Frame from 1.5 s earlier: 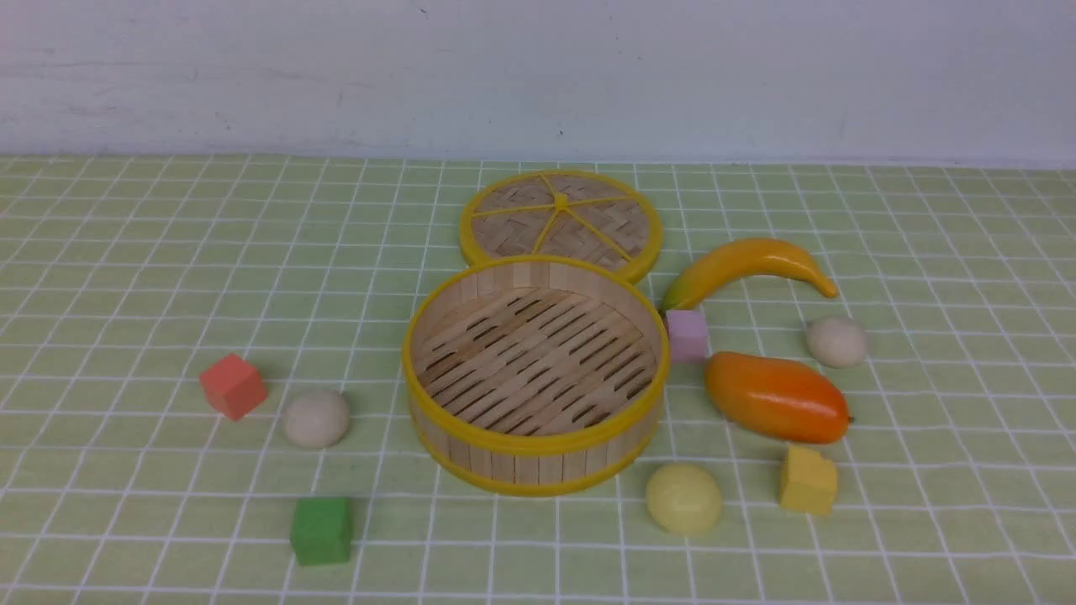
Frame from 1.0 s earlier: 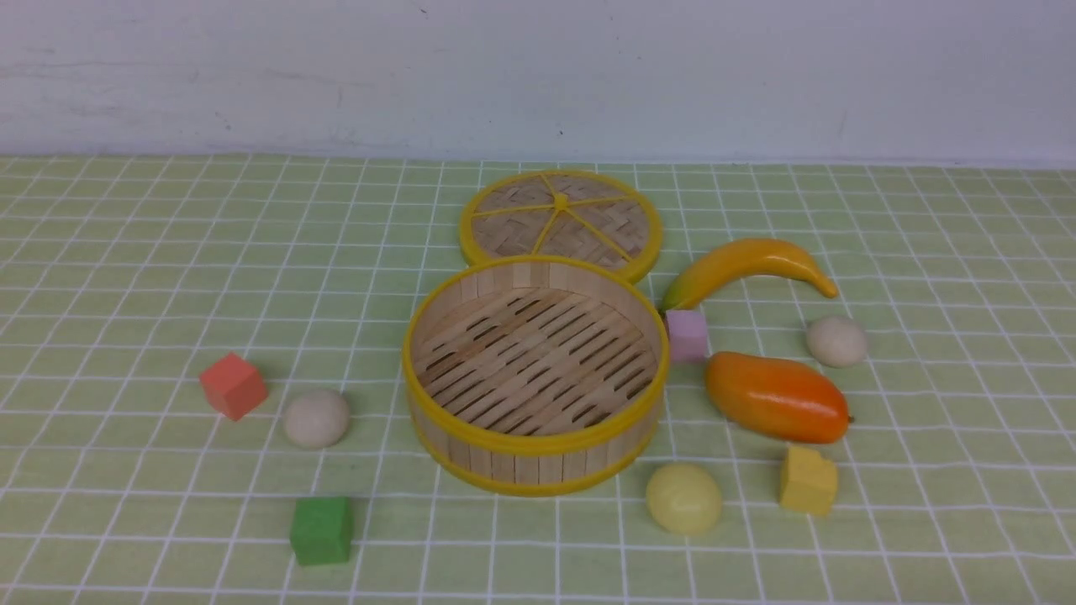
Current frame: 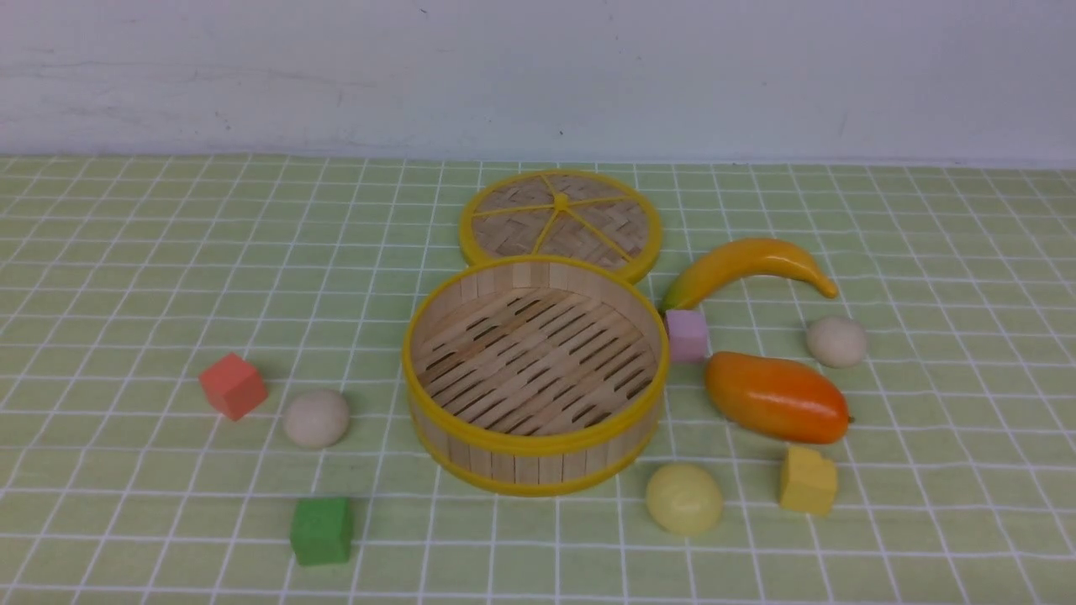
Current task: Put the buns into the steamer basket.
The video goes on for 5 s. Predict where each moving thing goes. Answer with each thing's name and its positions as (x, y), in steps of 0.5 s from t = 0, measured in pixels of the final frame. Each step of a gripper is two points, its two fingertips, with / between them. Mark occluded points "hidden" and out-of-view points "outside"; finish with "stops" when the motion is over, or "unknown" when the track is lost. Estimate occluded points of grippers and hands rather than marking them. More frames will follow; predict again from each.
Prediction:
white bun: (316, 417) (316, 417) (316, 417) (316, 417) (316, 417) (316, 417) (317, 418) (371, 364) (458, 311) (465, 356) (461, 358)
robot's left gripper: outside outside outside (137, 299)/(173, 279) (251, 365)/(285, 356) (297, 366)/(330, 362) (320, 398)/(348, 394) (340, 338)/(340, 338) (493, 280)/(494, 280) (472, 330)/(494, 328) (371, 89)/(409, 86)

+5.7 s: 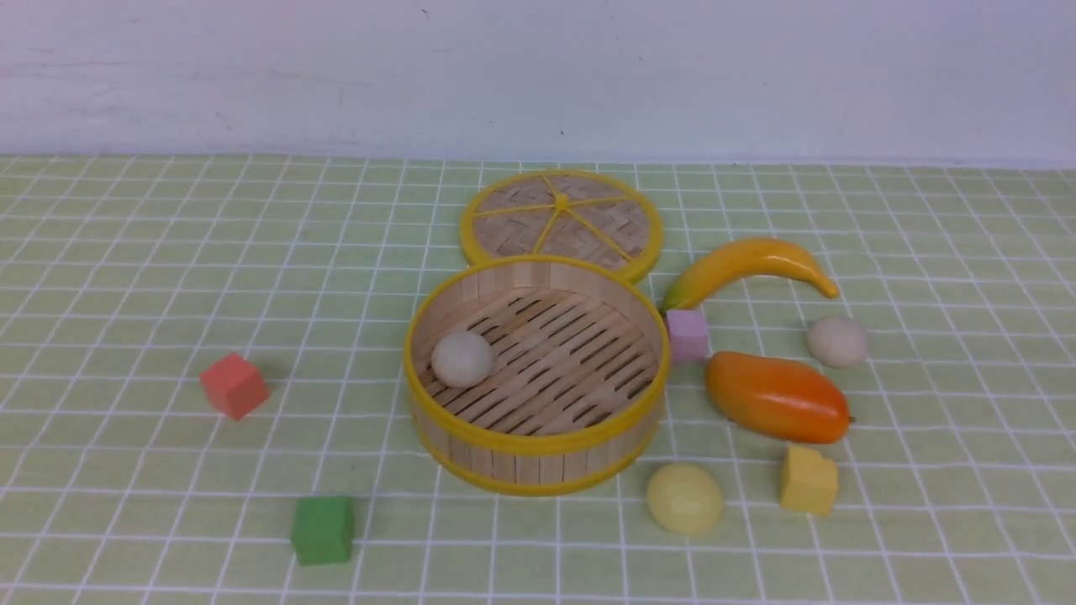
yellow bun: (684, 499) (684, 499) (684, 499) (684, 499) (684, 499) (684, 499) (683, 503) (689, 495) (640, 447) (577, 390) (570, 382)
robot's right gripper: outside (957, 264)/(998, 264) (852, 342)/(888, 340) (844, 342)/(879, 342) (777, 443)/(806, 426) (680, 486)/(713, 471) (667, 494)/(701, 485) (683, 490)/(686, 490) (635, 333)/(638, 332) (571, 376)/(579, 374) (579, 312)/(631, 301)

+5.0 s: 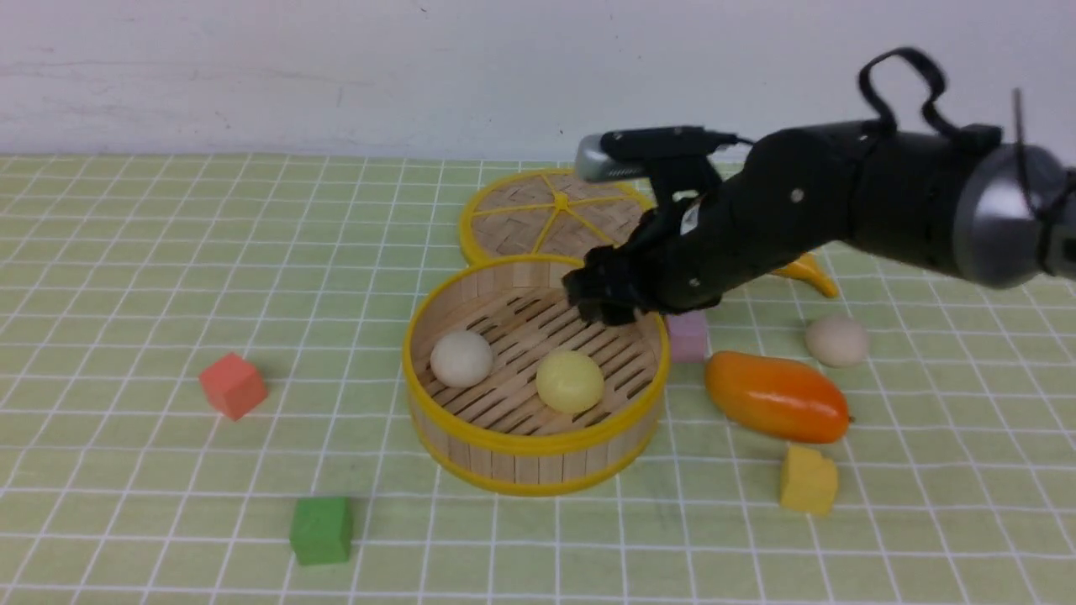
white bun: (837, 341) (837, 341) (837, 341) (837, 341) (837, 341) (833, 336) (738, 324) (578, 323) stops
robot's right gripper: (579, 312)/(631, 301) (828, 267)/(885, 269) (826, 307)/(880, 313) (845, 311)/(845, 311) (834, 306)/(855, 310) (826, 323)/(842, 326) (741, 221)/(744, 221) (577, 304)/(587, 303) (638, 276)/(694, 264) (825, 277)/(825, 277) (1035, 582)/(1036, 582)

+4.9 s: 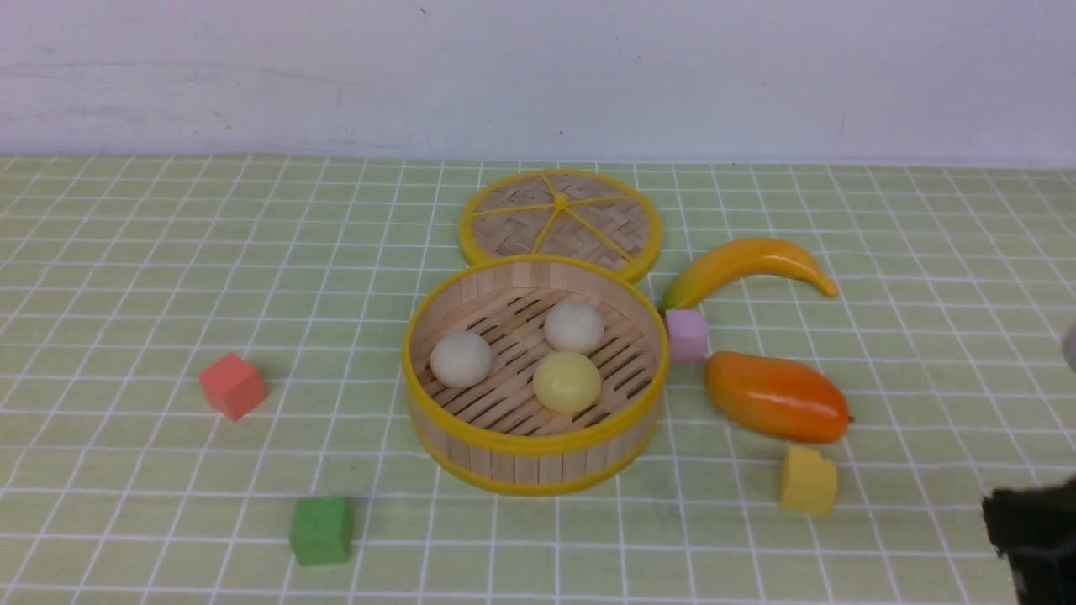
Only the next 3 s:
robot's right gripper: (986, 505)/(986, 505) outside outside outside outside stops

